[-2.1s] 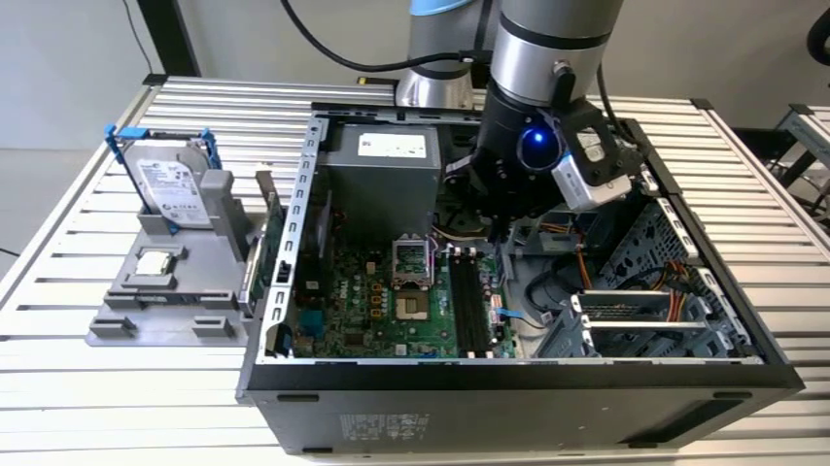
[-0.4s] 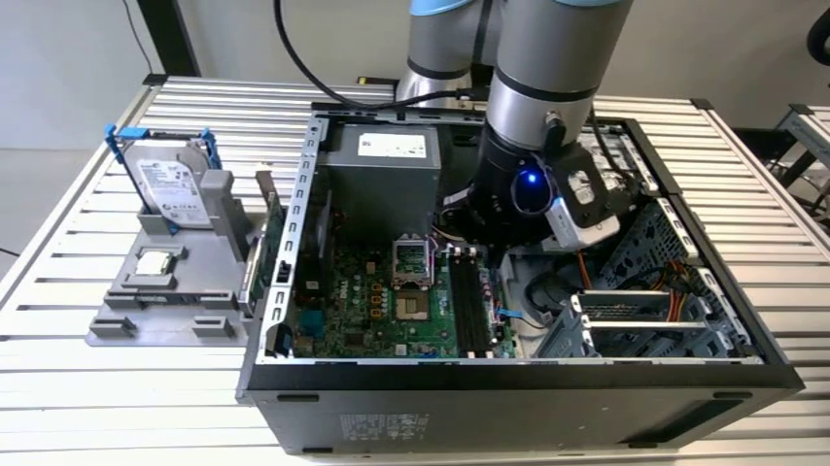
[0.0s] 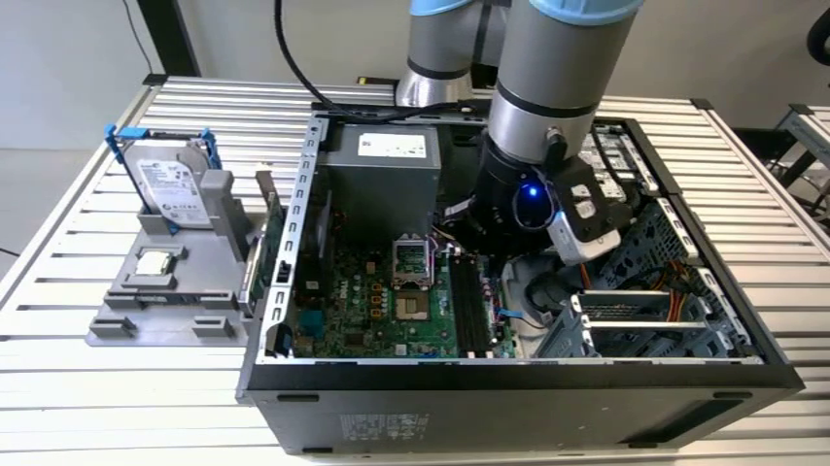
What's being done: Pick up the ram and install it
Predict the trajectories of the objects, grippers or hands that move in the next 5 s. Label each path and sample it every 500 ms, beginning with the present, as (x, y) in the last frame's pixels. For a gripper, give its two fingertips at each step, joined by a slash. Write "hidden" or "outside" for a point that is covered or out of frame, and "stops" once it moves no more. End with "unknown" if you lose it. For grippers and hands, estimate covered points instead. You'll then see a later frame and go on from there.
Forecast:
RAM stick: (492, 273) (491, 280) (489, 285) (488, 289) (487, 291) (485, 293) stops
gripper: (492, 271)/(492, 271) (491, 279)/(491, 279) (490, 283)/(490, 283) (488, 287)/(488, 287) (486, 290)/(486, 290) stops

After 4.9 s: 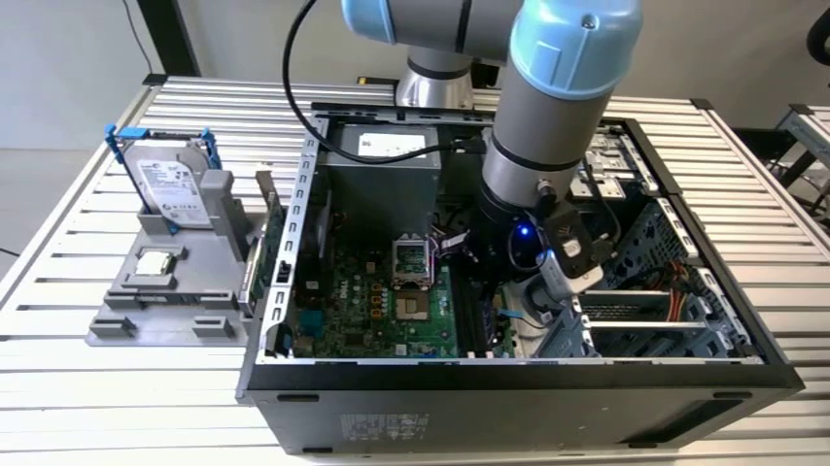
gripper: (485, 295)/(485, 295) (483, 295)/(483, 295) (483, 295)/(483, 295) (483, 296)/(483, 296) (483, 297)/(483, 297) (482, 299)/(482, 299) (481, 300)/(481, 300) (481, 300)/(481, 300) (518, 295)/(448, 293) (522, 287)/(450, 286) (527, 276)/(453, 274)

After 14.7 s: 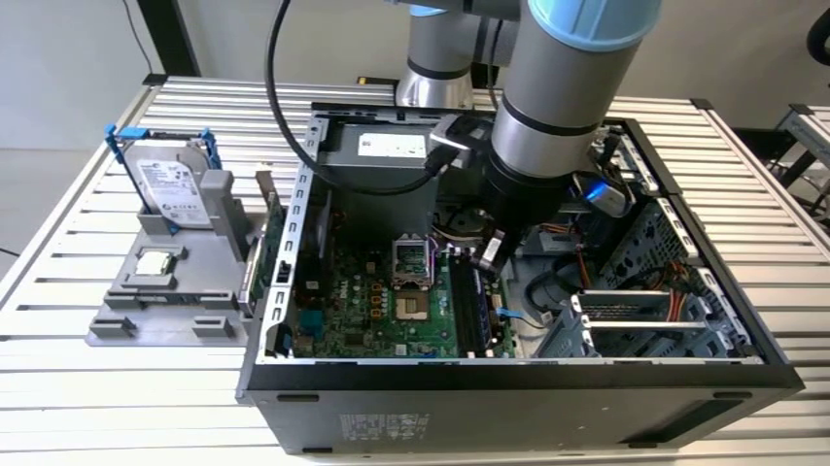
gripper: (489, 275)/(489, 275) (489, 275)/(489, 275) (489, 275)/(489, 275) (489, 276)/(489, 276) (488, 277)/(488, 277) (487, 278)/(487, 278) (487, 279)/(487, 279) (487, 280)/(487, 280) (486, 285)/(486, 285) (485, 290)/(485, 290) (483, 294)/(483, 294)

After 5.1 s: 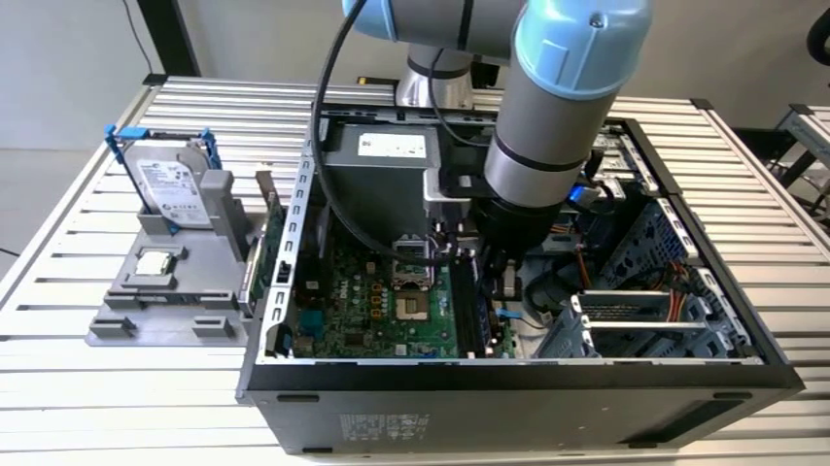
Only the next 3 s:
gripper: (483, 295)/(483, 295) (485, 289)/(485, 289) (489, 278)/(489, 278) (493, 267)/(493, 267) (498, 254)/(498, 254) (502, 243)/(502, 243) (502, 243)/(502, 243)

